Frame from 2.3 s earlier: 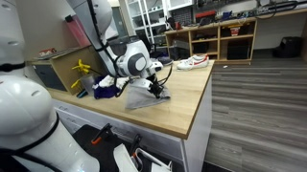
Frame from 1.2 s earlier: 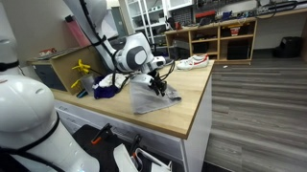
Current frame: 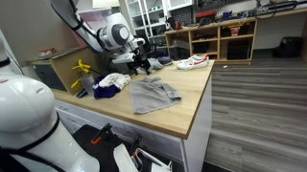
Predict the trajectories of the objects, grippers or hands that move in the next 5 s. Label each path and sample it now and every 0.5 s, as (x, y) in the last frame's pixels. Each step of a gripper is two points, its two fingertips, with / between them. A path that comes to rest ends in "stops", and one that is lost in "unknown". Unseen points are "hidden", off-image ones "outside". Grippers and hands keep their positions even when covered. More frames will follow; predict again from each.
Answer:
gripper: (149, 74)/(138, 74) (151, 75)/(141, 74) (155, 78)/(145, 78) (159, 77)/(150, 76) (162, 77)/(158, 76) (161, 80)/(161, 80) (164, 78)/(164, 78) (163, 74)/(162, 74) (162, 71)/(160, 71) (164, 66)/(158, 66) (169, 65)/(160, 66)

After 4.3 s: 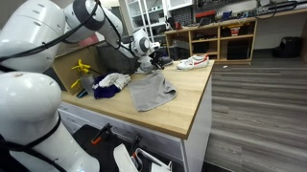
gripper: (163, 69)/(158, 68) (166, 63)/(159, 64) (172, 70)/(163, 72) (176, 75)/(166, 78) (174, 83)/(164, 85) (173, 88)/(162, 90) (174, 88)/(163, 90) (173, 90)/(165, 91) (171, 91)/(170, 91) (170, 91)/(170, 91) (177, 78)/(177, 78)

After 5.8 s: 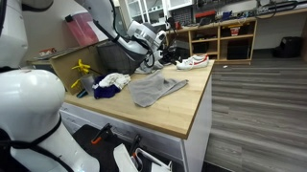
gripper: (181, 61)/(176, 64) (171, 77)/(167, 78) (155, 85)/(155, 85) (155, 89)/(154, 89) (158, 93)/(158, 93) (155, 99)/(154, 99) (150, 102)/(149, 102) (152, 105)/(152, 105) (153, 114)/(153, 114) (142, 103)/(142, 103) (146, 81)/(145, 81)

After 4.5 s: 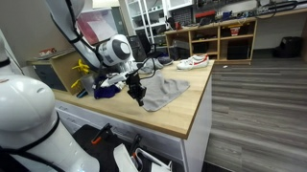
gripper: (142, 105)/(142, 105) (146, 81)/(145, 81) (151, 72)/(144, 72) (153, 70)/(145, 68) (151, 76)/(146, 75) (145, 80)/(145, 80) (144, 82)/(143, 82) (140, 84)/(140, 84) (131, 87)/(131, 87) (129, 88)/(129, 88) (132, 82)/(129, 80)

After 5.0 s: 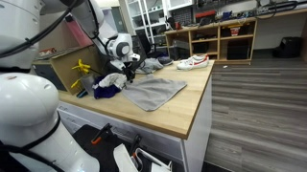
gripper: (132, 82)/(129, 80) (143, 69)/(137, 67) (159, 65)/(158, 65) (161, 72)/(161, 72) (157, 78)/(157, 78) (158, 80)/(157, 80) (160, 79)/(160, 79) (165, 76)/(165, 76) (167, 70)/(166, 70) (161, 66)/(157, 65) (160, 69)/(153, 69)

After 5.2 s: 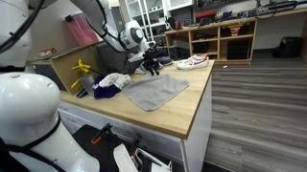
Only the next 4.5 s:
grey towel: (155, 90) (155, 90) (155, 90) (155, 91) (156, 93) (158, 95) stops
gripper: (158, 74)/(153, 75) (153, 86)/(153, 86) (151, 97)/(151, 97) (151, 103)/(151, 103) (160, 107)/(160, 107) (160, 111)/(160, 111) (154, 97)/(146, 98) (147, 84)/(137, 85) (143, 69)/(134, 70) (137, 50)/(127, 52)

